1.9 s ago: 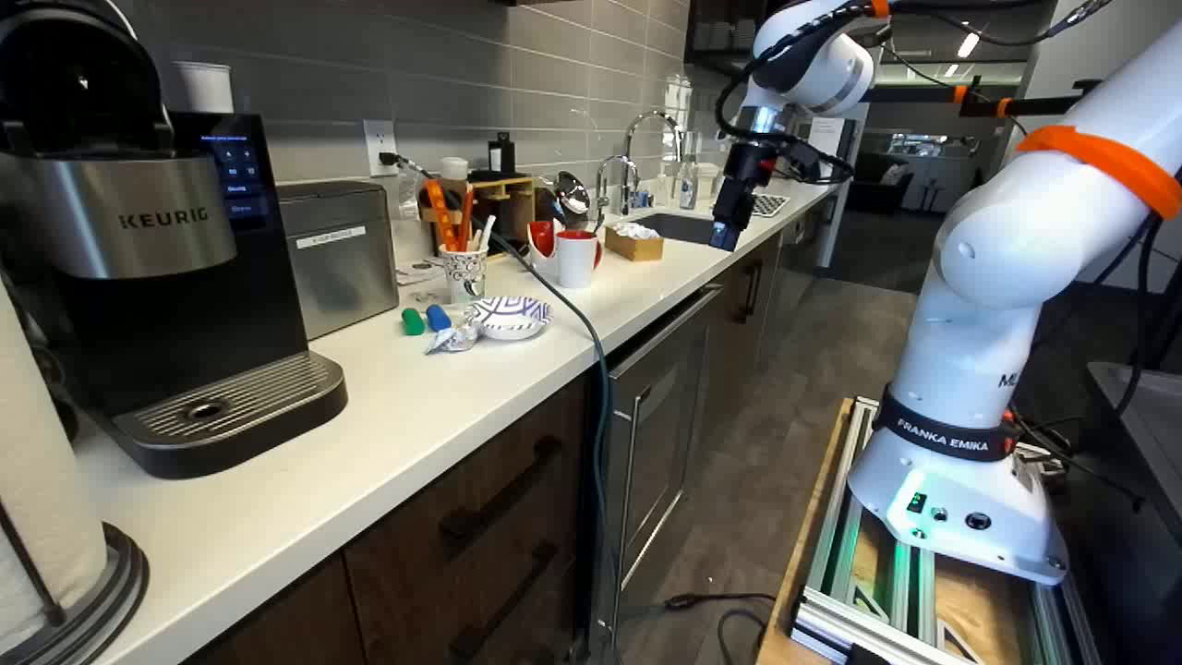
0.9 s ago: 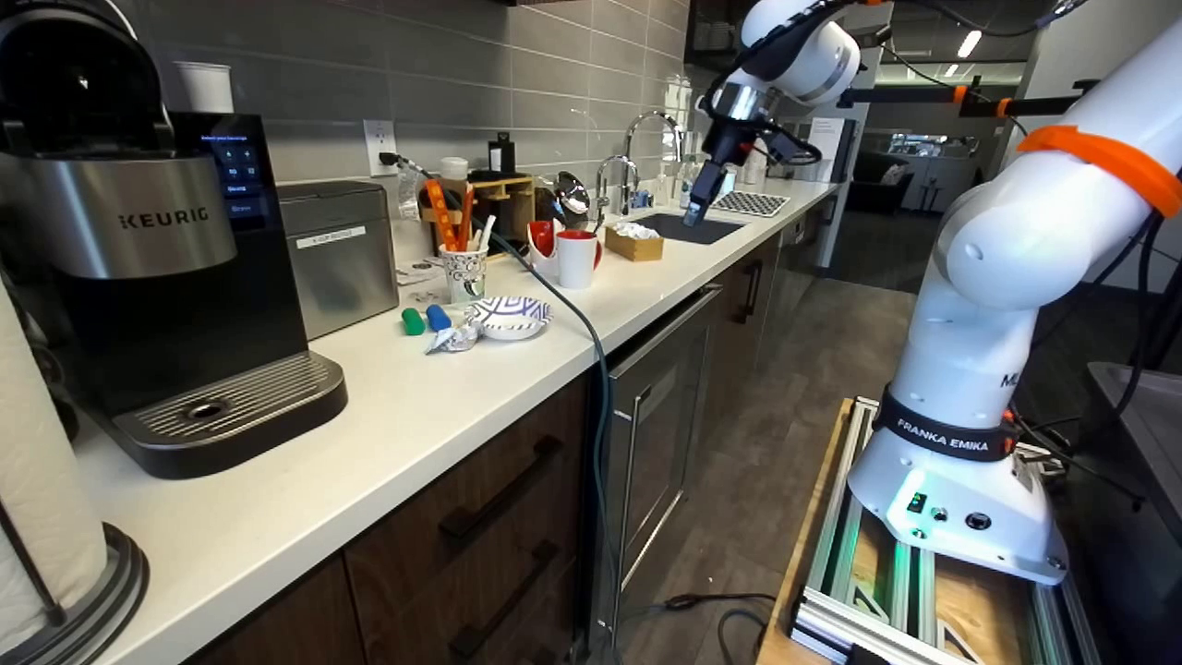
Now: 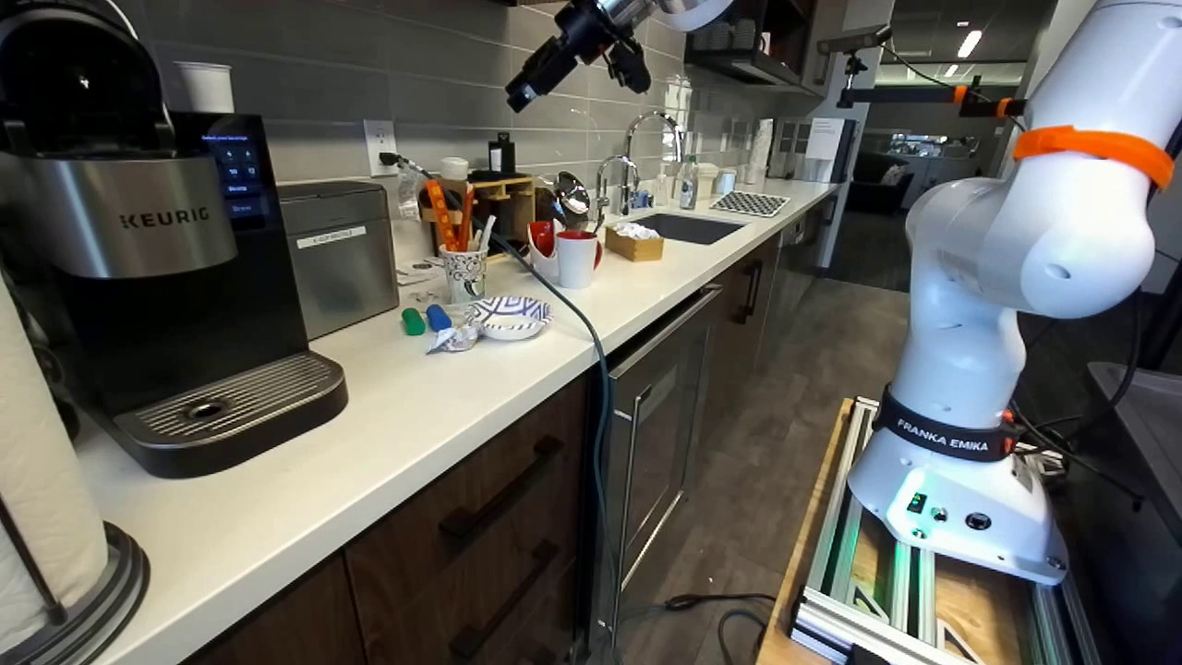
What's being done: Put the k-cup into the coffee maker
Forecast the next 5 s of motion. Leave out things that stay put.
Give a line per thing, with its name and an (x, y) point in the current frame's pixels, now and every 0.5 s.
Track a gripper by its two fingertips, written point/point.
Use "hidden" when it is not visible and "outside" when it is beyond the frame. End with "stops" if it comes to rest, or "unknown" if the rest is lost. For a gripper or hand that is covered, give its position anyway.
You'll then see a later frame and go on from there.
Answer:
gripper: (509, 95)/(512, 109) (486, 76)/(491, 91) outside (314, 63)/(324, 76) (295, 65)/(304, 73) (264, 67)/(252, 64) (246, 59)/(230, 50) (232, 63)/(211, 54) (213, 58)/(190, 50) (207, 66)/(185, 59) (196, 68)/(182, 64)

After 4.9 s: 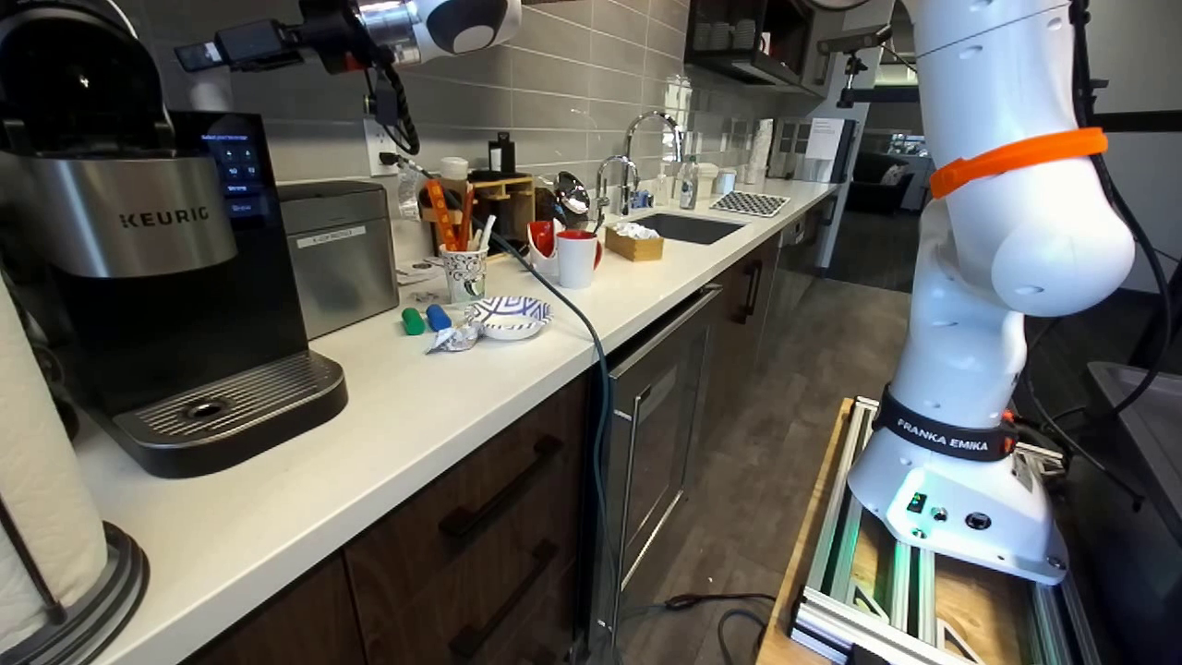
white k-cup pod: (207, 87) (201, 49) (199, 20) (201, 20) (180, 39) (169, 39) (159, 35) (130, 62) (102, 89) (92, 109) (95, 121)
gripper: (196, 68)/(181, 64) (196, 41)/(181, 35) outside outside (171, 11)/(160, 1) (147, 48)/(119, 42) outside (83, 55)/(33, 54) (86, 58)/(32, 54) (83, 90)/(25, 87) (104, 80)/(47, 76)

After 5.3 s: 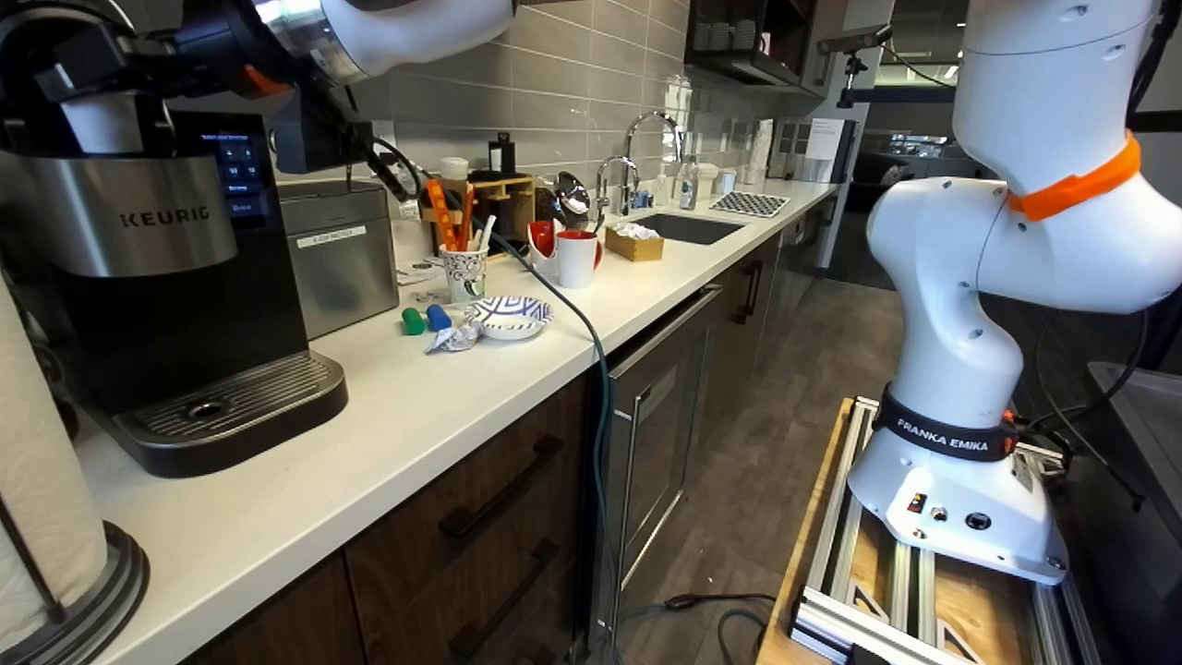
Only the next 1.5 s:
white k-cup pod: (103, 124) (117, 141) (126, 166) (126, 166)
gripper: (105, 91)/(48, 88) (130, 101)/(47, 99) (107, 104)/(75, 104) (97, 79)/(61, 75)

